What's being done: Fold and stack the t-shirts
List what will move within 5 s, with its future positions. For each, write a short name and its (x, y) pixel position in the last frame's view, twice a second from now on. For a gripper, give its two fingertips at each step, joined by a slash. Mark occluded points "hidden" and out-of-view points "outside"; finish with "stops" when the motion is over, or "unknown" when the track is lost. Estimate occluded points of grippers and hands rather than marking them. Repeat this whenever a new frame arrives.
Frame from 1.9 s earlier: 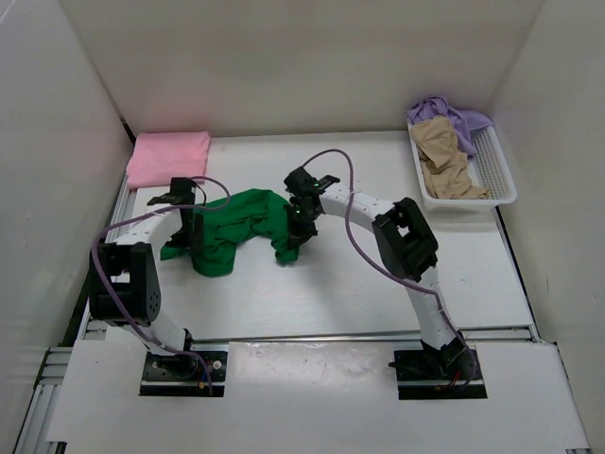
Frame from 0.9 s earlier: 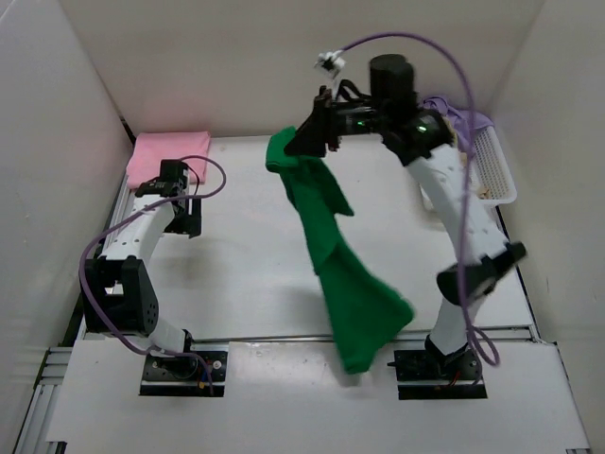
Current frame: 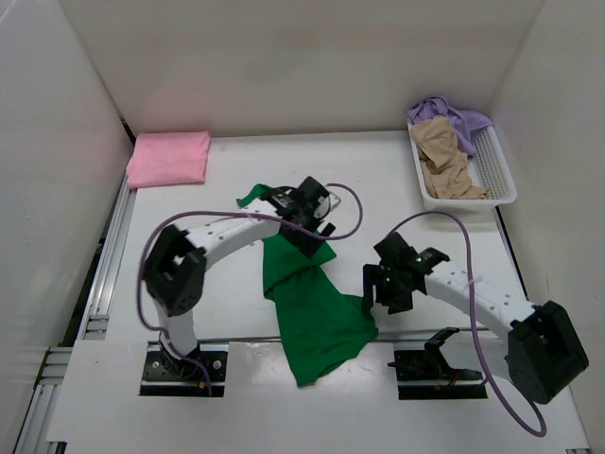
green t-shirt: (310, 294) (309, 292) (308, 277) (326, 249) (256, 220) (278, 259) (285, 256) (285, 256) (285, 256) (287, 241) (292, 226)
robot's left gripper: (287, 233)/(309, 252) (314, 246)/(322, 252) (275, 220)/(275, 220) (193, 223)/(193, 223) (116, 161)/(116, 161) (192, 154)/(212, 155) (173, 199)/(204, 200) (179, 262)/(208, 261) (184, 270)/(212, 270) (185, 270)/(206, 271) (178, 268)/(202, 268)
robot's right gripper: (362, 308)/(386, 311) (356, 322)/(374, 323) (371, 272)/(371, 272) (408, 231)/(408, 231) (412, 245)/(412, 245) (381, 216)/(396, 229) (322, 258)/(345, 251) (268, 316)/(277, 297) (271, 325)/(274, 316) (277, 263)/(277, 263) (350, 121)/(373, 131)

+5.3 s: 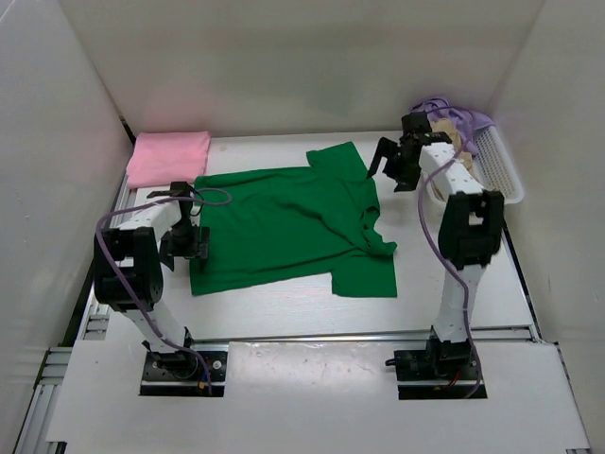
green t-shirt: (294, 225) (294, 225) (293, 226) (300, 186) (323, 138) (313, 202) (304, 245) (302, 253) (302, 254) (302, 254) (303, 246)
robot's left gripper: (174, 269)/(200, 269) (175, 276)/(201, 274) (190, 290)/(200, 290) (195, 223)/(195, 223) (181, 94)/(181, 94) (198, 250)/(198, 250) (169, 281)/(195, 282) (171, 304)/(195, 303) (170, 314)/(194, 313) (185, 229)/(210, 231) (210, 204)/(231, 210)
robot's right gripper: (368, 178)/(393, 189) (355, 236)/(385, 241) (381, 279)/(402, 288) (380, 219)/(380, 219) (439, 92)/(439, 92) (392, 266)/(392, 266) (394, 295)/(394, 295) (395, 294)/(395, 294) (397, 294)/(397, 294) (397, 297)/(397, 297) (398, 306)/(398, 306)

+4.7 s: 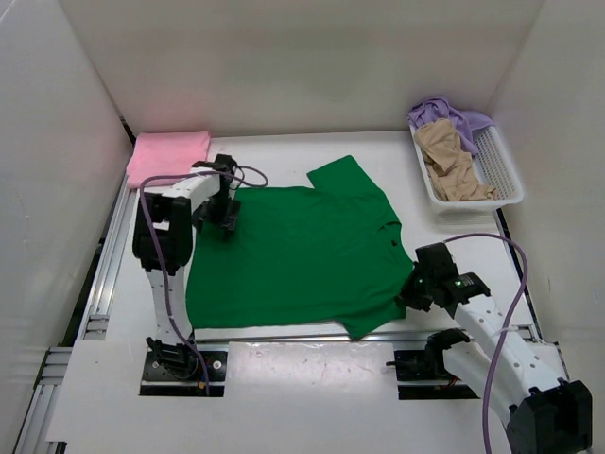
green t-shirt: (302, 254) (303, 241) (303, 238) (304, 235) (305, 231) (301, 226) (298, 220) (298, 217) (302, 217) (302, 217) (301, 223)
robot's left gripper: (201, 233)/(223, 238) (208, 201)/(232, 207) (180, 244)/(210, 249) (185, 291)/(205, 293) (188, 292)/(188, 292) (183, 268)/(183, 268) (183, 254)/(183, 254) (177, 231)/(189, 234) (158, 242)/(179, 240) (182, 261)/(202, 258) (191, 260)/(191, 260)
robot's right gripper: (397, 299)/(397, 299) (397, 302)/(397, 302) (394, 293)/(394, 293) (395, 291)/(395, 291) (403, 292)/(403, 292) (396, 252)/(396, 252) (384, 222)/(384, 222) (386, 215)/(386, 215) (378, 210)/(401, 213) (389, 254)/(408, 258) (398, 263)/(398, 263)

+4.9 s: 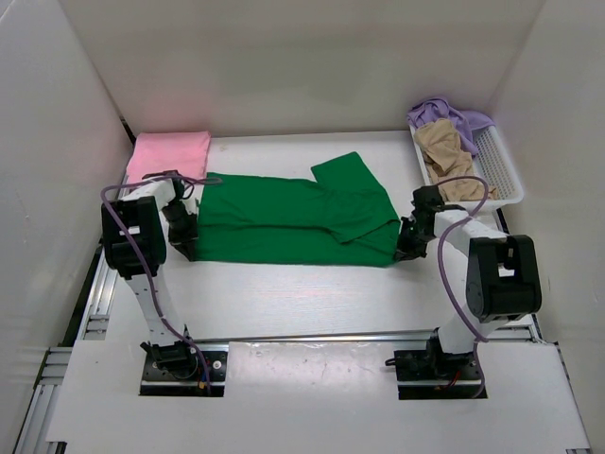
green t-shirt: (302, 218) (296, 243) stops
robot's left gripper: (193, 259)/(193, 259) (171, 286)/(182, 284) (155, 224)/(174, 225) (329, 247)/(339, 260) (335, 260)/(344, 273) (335, 265)/(336, 266) (332, 267)/(332, 268) (332, 266)/(338, 275) (338, 265)/(345, 275) (338, 271)/(341, 276) (334, 269)/(337, 272)
robot's right gripper: (396, 259)/(396, 259) (393, 288)/(400, 291) (397, 261)/(411, 267) (381, 246)/(388, 249) (382, 238)/(391, 242) (381, 239)/(390, 243) (382, 241)/(382, 241) stops

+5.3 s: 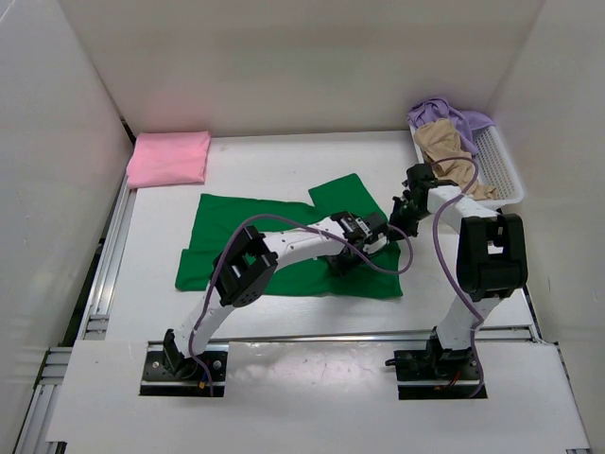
green t-shirt: (296, 244) (296, 244) (297, 245) (300, 247) (302, 249) (302, 250) (302, 257) (302, 269) stops
robot's left gripper: (331, 267)/(337, 275) (285, 234)/(308, 252) (170, 288)/(200, 291) (172, 293)/(198, 291) (167, 287)/(196, 282) (186, 287)/(188, 286) (184, 298)/(184, 298) (166, 321)/(190, 315) (163, 230)/(188, 226) (189, 215)/(212, 212) (199, 217)/(216, 215)
robot's right gripper: (385, 240)/(385, 240) (386, 238)/(406, 247) (384, 294)/(400, 304) (393, 297)/(393, 297) (390, 299)/(409, 312) (395, 300)/(395, 300) (401, 306)/(401, 306) (397, 302)/(416, 316) (363, 178)/(383, 185) (344, 184)/(359, 190) (354, 203)/(356, 203)

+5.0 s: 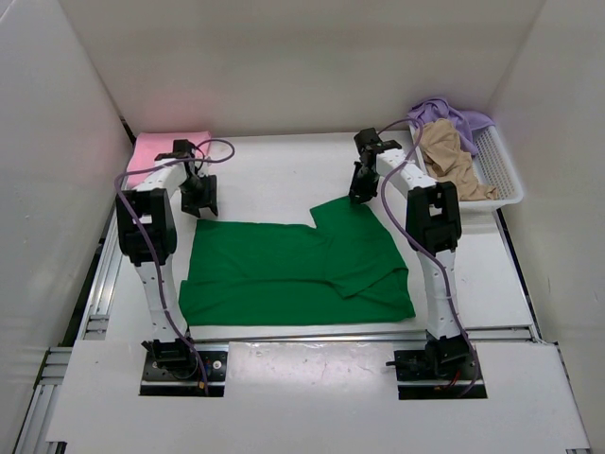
green t-shirt: (302, 270) (302, 270) (299, 274) (296, 282) stops
robot's left gripper: (200, 216)/(216, 214) (196, 223)/(207, 221) (199, 230)/(199, 230) (192, 248)/(192, 248) (191, 258)/(191, 258) (195, 221)/(195, 221) (193, 247)/(193, 247) (192, 257)/(192, 257) (186, 261)/(195, 262) (196, 229)/(209, 231) (332, 232)/(342, 238)
robot's right gripper: (353, 202)/(357, 204) (358, 207)/(358, 207) (365, 211)/(365, 211) (384, 265)/(384, 265) (386, 272)/(386, 272) (377, 200)/(377, 200) (388, 252)/(388, 252) (383, 268)/(383, 268) (385, 270)/(385, 270) (384, 272)/(384, 272) (381, 274)/(381, 274)

